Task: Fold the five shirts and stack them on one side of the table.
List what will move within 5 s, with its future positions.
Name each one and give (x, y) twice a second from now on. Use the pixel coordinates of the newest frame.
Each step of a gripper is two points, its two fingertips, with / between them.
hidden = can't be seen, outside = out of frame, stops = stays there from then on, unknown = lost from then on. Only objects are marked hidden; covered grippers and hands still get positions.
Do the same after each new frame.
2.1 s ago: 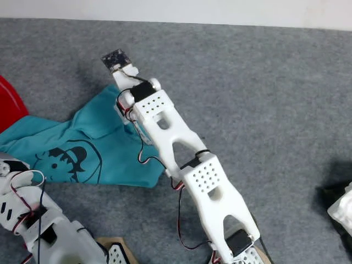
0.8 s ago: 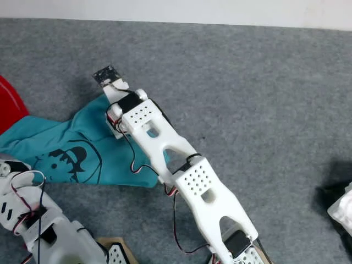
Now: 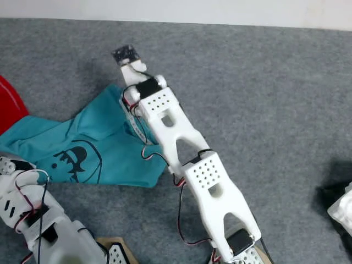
teal printed T-shirt: (91, 144) (96, 139) (107, 97) (117, 81) (117, 87) (117, 94) (117, 100) (121, 113) (126, 125) (125, 127) (119, 133)
left gripper: (0, 153)/(3, 150) (0, 107)/(3, 103) outside outside outside outside (0, 36)/(1, 34) (7, 59)/(21, 63) (24, 91)/(38, 94) (27, 119)/(41, 119) (19, 140)/(32, 136)
right gripper: (124, 92)/(128, 90) (152, 75)/(156, 74) (206, 9)/(210, 8) (233, 1)/(240, 0) (219, 1)/(225, 0) (204, 1)/(210, 0) (190, 2)/(194, 0) (184, 30)/(189, 28) (181, 59)/(186, 57) (178, 79)/(182, 76) (174, 122)/(178, 120)

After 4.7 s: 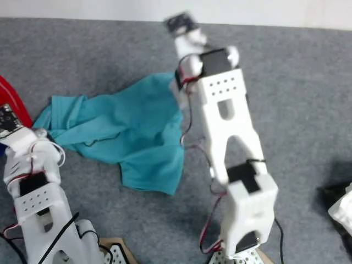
teal printed T-shirt: (124, 128) (115, 137) (113, 139) (113, 140) (112, 141) (112, 141) (112, 141) (114, 140) (119, 137) (124, 135) (126, 134)
left gripper: (29, 130)/(42, 129) (13, 146)/(25, 141) (12, 151)/(27, 148) (8, 151)/(25, 145) (0, 144)/(11, 135) (4, 128)/(20, 117) (21, 120)/(37, 110) (29, 115)/(44, 106) (25, 112)/(39, 105) (21, 109)/(33, 104) (20, 111)/(32, 107)
right gripper: (176, 86)/(180, 84) (173, 146)/(177, 144) (171, 185)/(177, 182) (173, 187)/(185, 180) (177, 166)/(190, 158) (167, 125)/(181, 118) (167, 113)/(180, 108) (170, 106)/(181, 101) (176, 104)/(184, 100) (182, 102)/(188, 100) (185, 102)/(190, 100)

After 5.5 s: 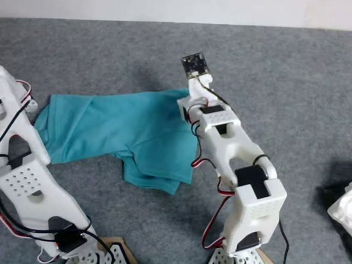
teal printed T-shirt: (126, 134) (126, 134) (126, 134) (126, 133) (125, 131) (120, 127) (120, 126) (119, 126) (118, 126) (120, 125) (123, 125)
left gripper: (21, 116)/(33, 113) (38, 112)/(52, 109) (43, 108)/(58, 103) (53, 101)/(57, 100) (58, 88)/(62, 86) (50, 78)/(54, 76) (33, 94)/(37, 91) (17, 110)/(20, 106) (0, 125)/(3, 121) (14, 122)/(20, 118) (27, 119)/(37, 116)
right gripper: (186, 103)/(190, 102) (186, 103)/(190, 102) (186, 103)/(190, 102) (186, 103)/(190, 102) (186, 103)/(190, 102) (186, 103)/(190, 102) (152, 116)/(158, 113) (118, 129)/(125, 124) (84, 142)/(93, 135) (87, 136)/(95, 130) (91, 130)/(96, 126)

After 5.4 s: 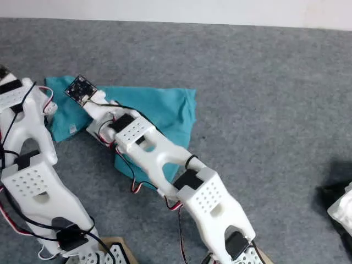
left gripper: (38, 117)/(50, 114) (44, 105)/(53, 103) (38, 120)/(47, 119) (41, 132)/(50, 130) (46, 123)/(52, 121) (53, 99)/(57, 97) (64, 91)/(69, 90) (52, 79)/(61, 76) (39, 97)/(50, 95) (27, 115)/(40, 114) (43, 138)/(56, 138)

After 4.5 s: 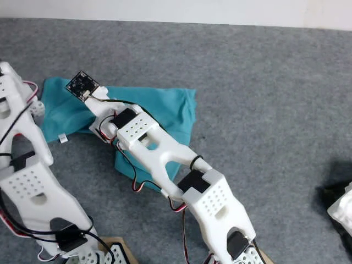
left gripper: (27, 115)/(40, 114) (43, 138)/(56, 138) (52, 126)/(57, 125) (55, 108)/(59, 107) (60, 103)/(65, 102) (45, 110)/(53, 107) (35, 118)/(45, 112) (40, 124)/(48, 119) (43, 128)/(49, 124) (45, 129)/(49, 126) (44, 134)/(48, 132)

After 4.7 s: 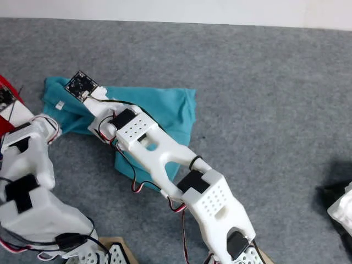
teal printed T-shirt: (124, 124) (121, 126) (118, 127) (114, 129) (109, 131) stops
left gripper: (45, 130)/(49, 127) (43, 137)/(47, 135) (38, 143)/(43, 141) (26, 145)/(30, 142) (13, 148)/(24, 144) (14, 121)/(28, 115) (24, 109)/(35, 105) (36, 104)/(42, 102) (35, 108)/(40, 106) (19, 121)/(27, 120) (6, 133)/(17, 131)
right gripper: (96, 124)/(100, 120) (96, 127)/(100, 123) (97, 130)/(101, 126) (90, 137)/(95, 133) (98, 142)/(105, 136) (107, 148)/(114, 142) (108, 149)/(115, 143) (108, 149)/(115, 143) (108, 149)/(115, 143) (108, 149)/(115, 143) (108, 153)/(115, 147)

